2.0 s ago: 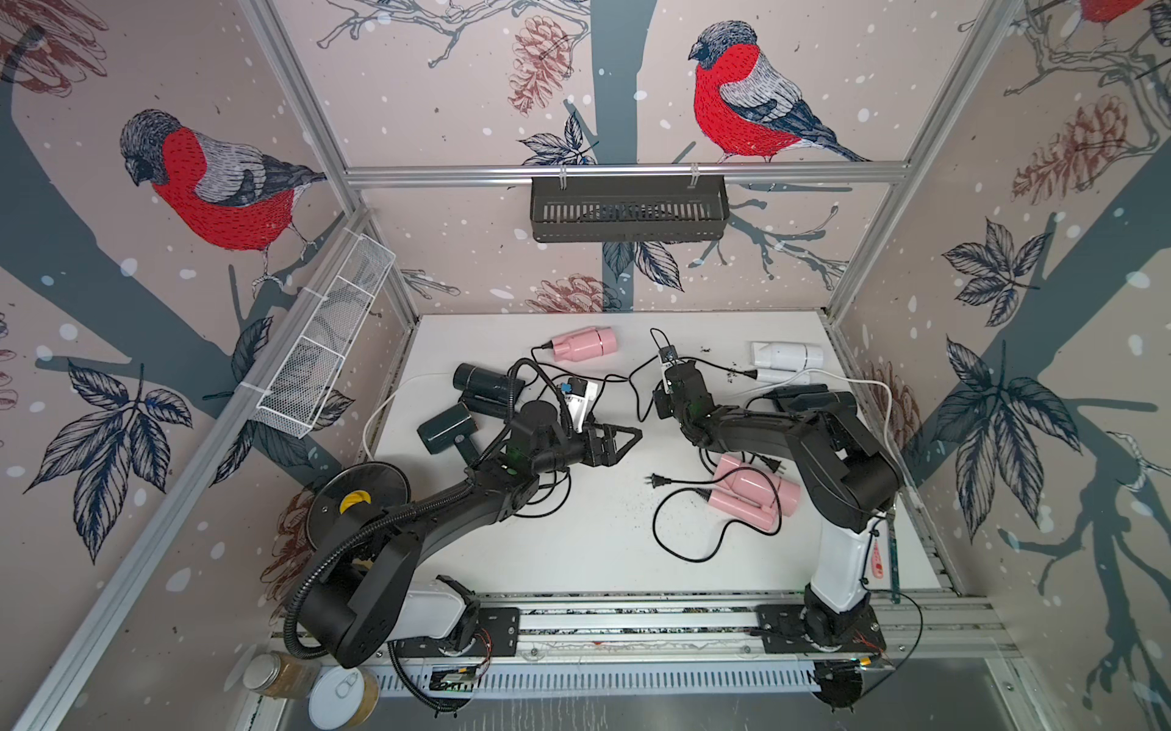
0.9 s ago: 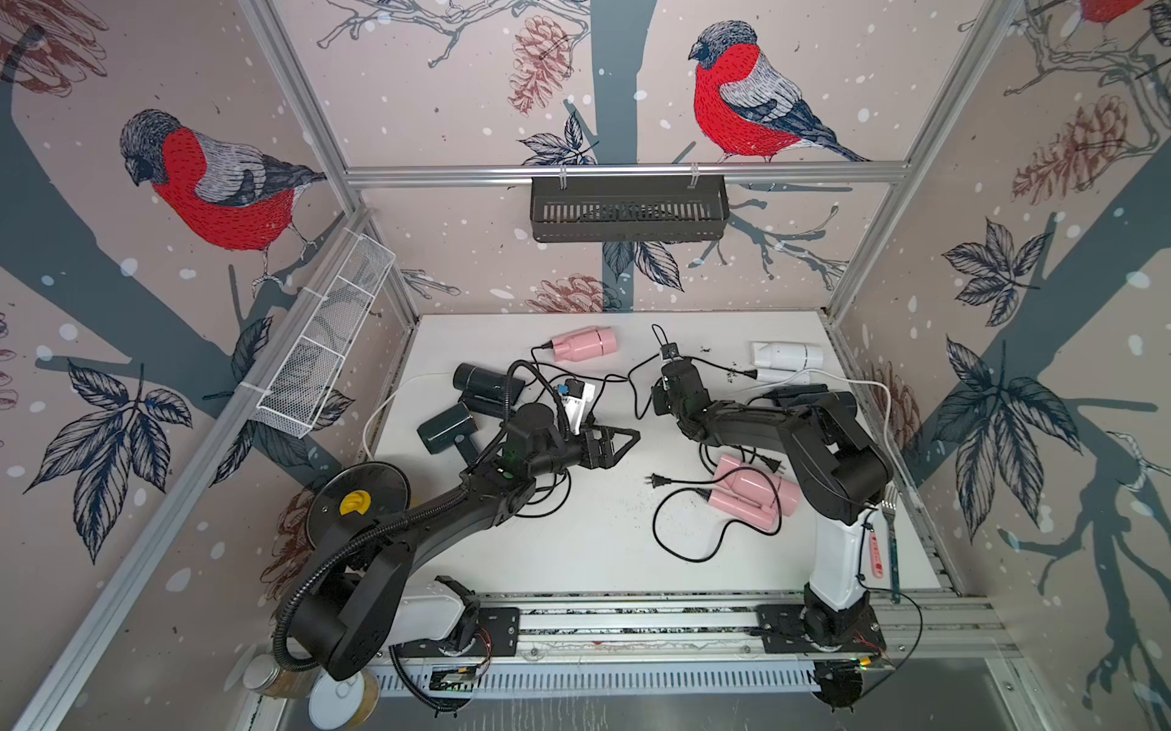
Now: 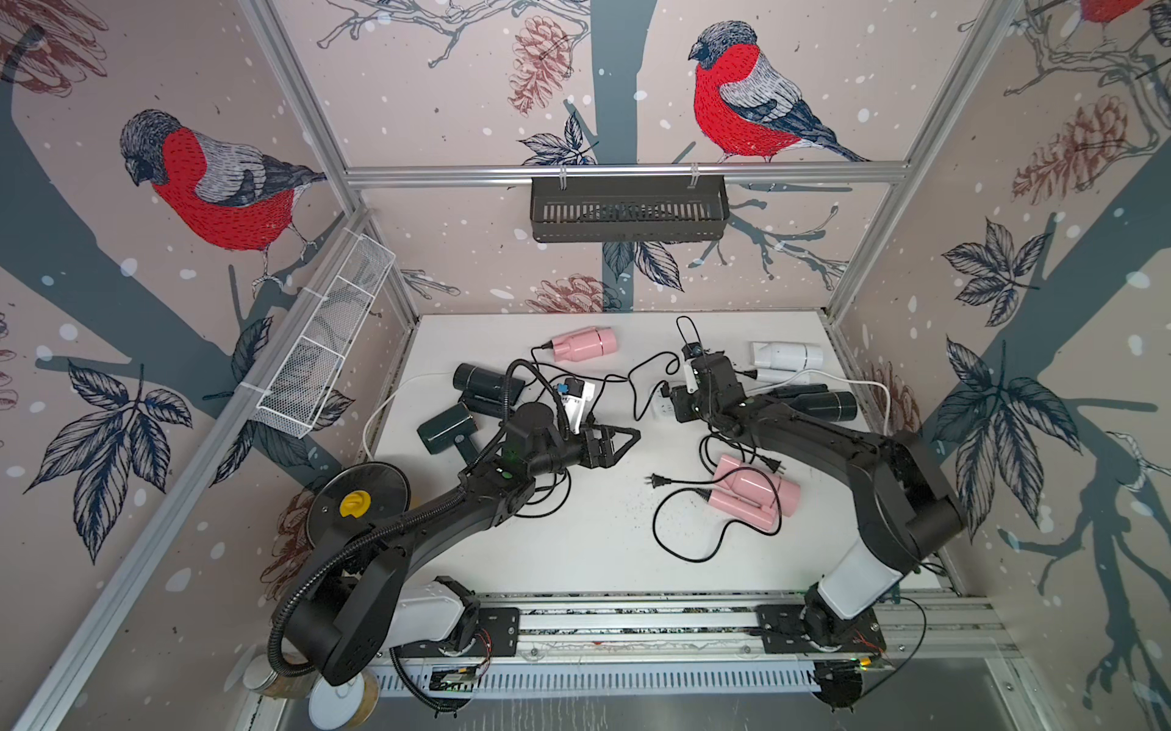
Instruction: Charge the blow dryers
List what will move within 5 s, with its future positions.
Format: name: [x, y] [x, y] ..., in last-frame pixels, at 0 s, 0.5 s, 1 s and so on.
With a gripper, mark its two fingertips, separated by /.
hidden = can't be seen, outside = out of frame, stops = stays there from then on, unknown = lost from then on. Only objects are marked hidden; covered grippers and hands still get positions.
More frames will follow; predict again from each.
black plug: [772, 464] hidden hidden hidden hidden [770, 468] [761, 466] [752, 465] [748, 464] [745, 463] [737, 461]
robot's left gripper: [615, 431]/[639, 435] [631, 448]/[654, 453] [640, 456]/[662, 461] [642, 454]/[663, 459] stops
robot's right gripper: [670, 396]/[689, 392] [715, 421]/[734, 421] [736, 454]/[746, 457] [726, 440]/[741, 443] [725, 444]/[748, 446] [732, 437]/[739, 438] [735, 404]/[739, 404] [716, 411]/[728, 412] [719, 423]/[725, 423] [721, 429]/[729, 429] [720, 420]/[723, 420]

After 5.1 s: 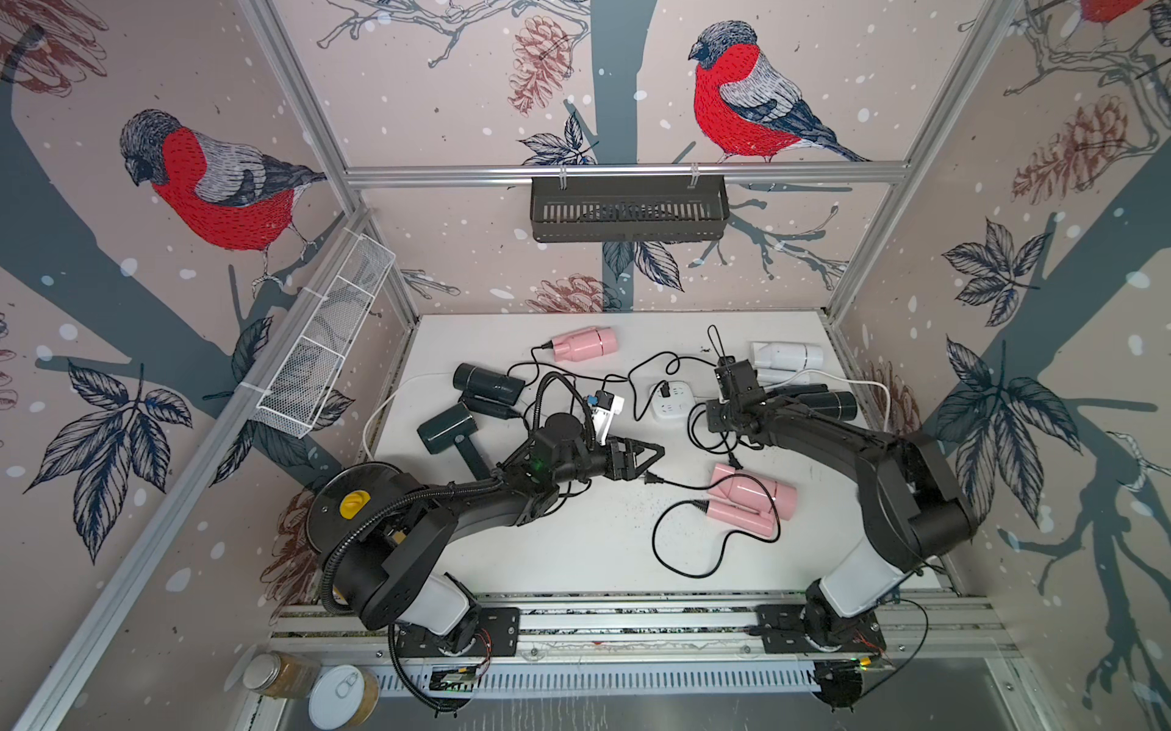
black plug: [736, 461] [736, 461] [736, 461] [734, 459] [723, 448] [720, 440] [721, 440] [712, 437] [708, 439] [709, 438] [714, 446]
robot's left gripper: [645, 447]/[664, 452] [646, 446]/[664, 451] [645, 446]/[663, 450] [645, 446]/[663, 451] [644, 448]/[662, 453] [648, 445]/[665, 449] [663, 417]/[678, 421] [652, 415]/[665, 418] [672, 408]/[682, 410] [700, 420]/[708, 421] [713, 415]/[714, 416]
robot's right gripper: [720, 412]/[722, 412] [711, 406]/[717, 405] [707, 414]/[719, 413] [704, 410]/[711, 409] [717, 392]/[720, 391] [723, 373]/[726, 373] [721, 380]/[724, 380] [712, 377]/[715, 376] stops

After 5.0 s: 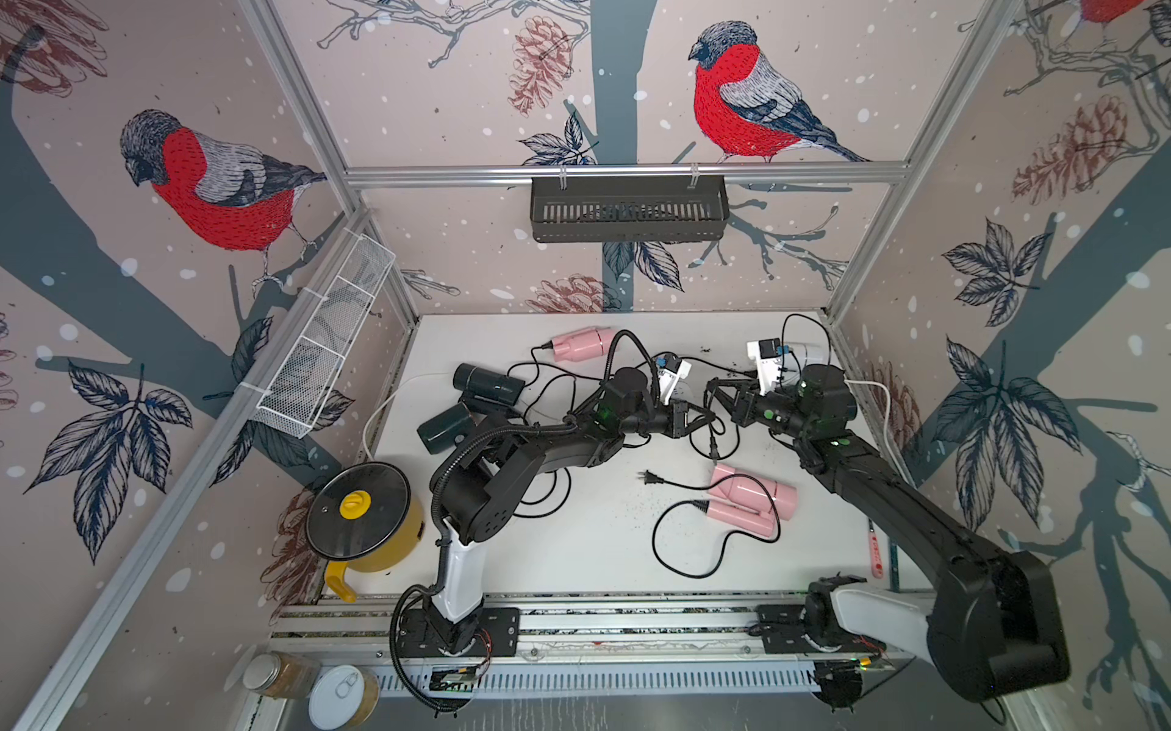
black plug: [714, 446] [686, 429] [675, 418] [674, 418] [675, 419] [677, 420] [680, 418] [683, 405] [687, 392] stops
robot's left gripper: [713, 415]/[714, 416] [690, 401]/[692, 401] [679, 390]/[681, 391] [679, 392]/[681, 393] [680, 395]/[682, 396] [684, 395]/[686, 396] [678, 392]/[687, 395] [644, 389]/[676, 395] [633, 410]/[663, 414] stops
robot's right gripper: [707, 384]/[710, 383] [722, 386]/[733, 385] [702, 413]/[708, 411] [678, 434]/[688, 431] [670, 416]/[681, 415] [668, 421]/[676, 420] [678, 418]/[684, 417] [722, 379]/[728, 379] [690, 375]/[695, 375] [671, 382]/[676, 381] [673, 380]/[678, 380]

